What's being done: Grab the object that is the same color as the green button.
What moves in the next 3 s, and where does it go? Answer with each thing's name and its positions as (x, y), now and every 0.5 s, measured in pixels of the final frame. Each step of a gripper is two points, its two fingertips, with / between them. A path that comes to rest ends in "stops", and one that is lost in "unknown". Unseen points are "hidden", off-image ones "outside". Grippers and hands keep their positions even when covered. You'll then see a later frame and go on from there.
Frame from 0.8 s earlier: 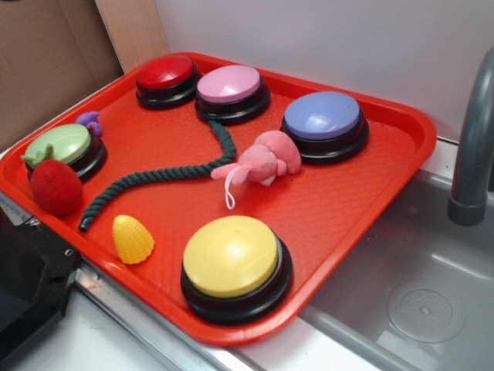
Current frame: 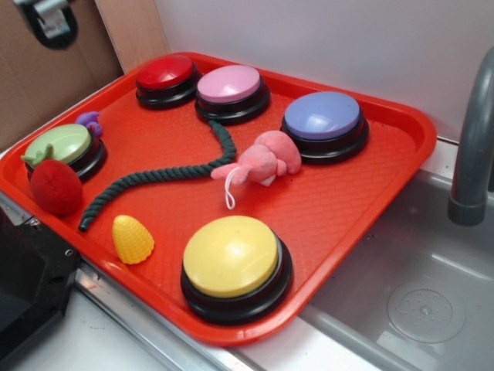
dark green rope: (168, 174) (168, 174) (168, 174) (168, 174) (168, 174) (166, 172) (152, 135)
robot's right gripper: (48, 6)/(69, 23) (152, 72)/(161, 109) (192, 131)/(193, 167) (206, 150)/(206, 187) (211, 156)/(209, 183) (209, 160)/(208, 173) (184, 124)/(187, 134)

